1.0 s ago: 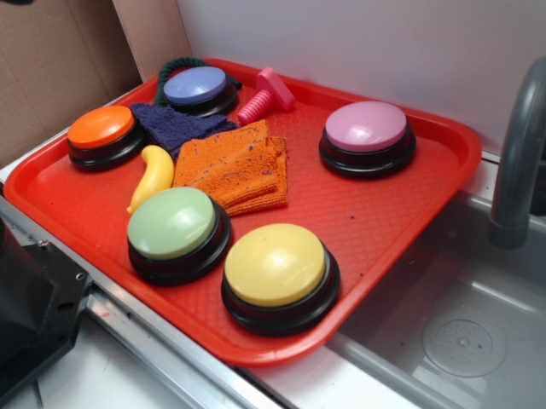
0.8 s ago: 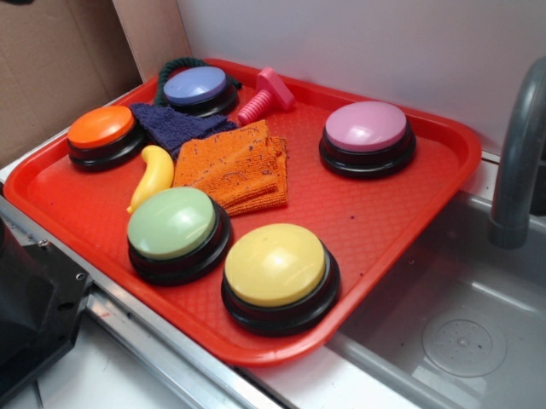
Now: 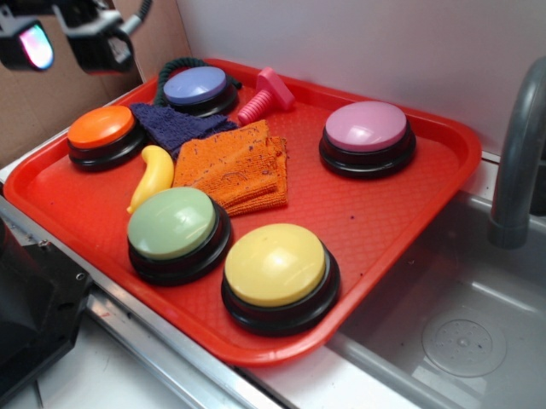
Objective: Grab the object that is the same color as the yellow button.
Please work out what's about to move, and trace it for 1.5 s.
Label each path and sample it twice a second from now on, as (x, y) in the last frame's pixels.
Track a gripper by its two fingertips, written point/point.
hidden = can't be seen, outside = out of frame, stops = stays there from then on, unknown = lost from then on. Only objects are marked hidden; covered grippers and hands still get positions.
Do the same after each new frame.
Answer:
robot's right gripper: (52, 71)/(113, 70) (104, 140)/(170, 133) (137, 176)/(196, 169) (151, 181)/(191, 175)

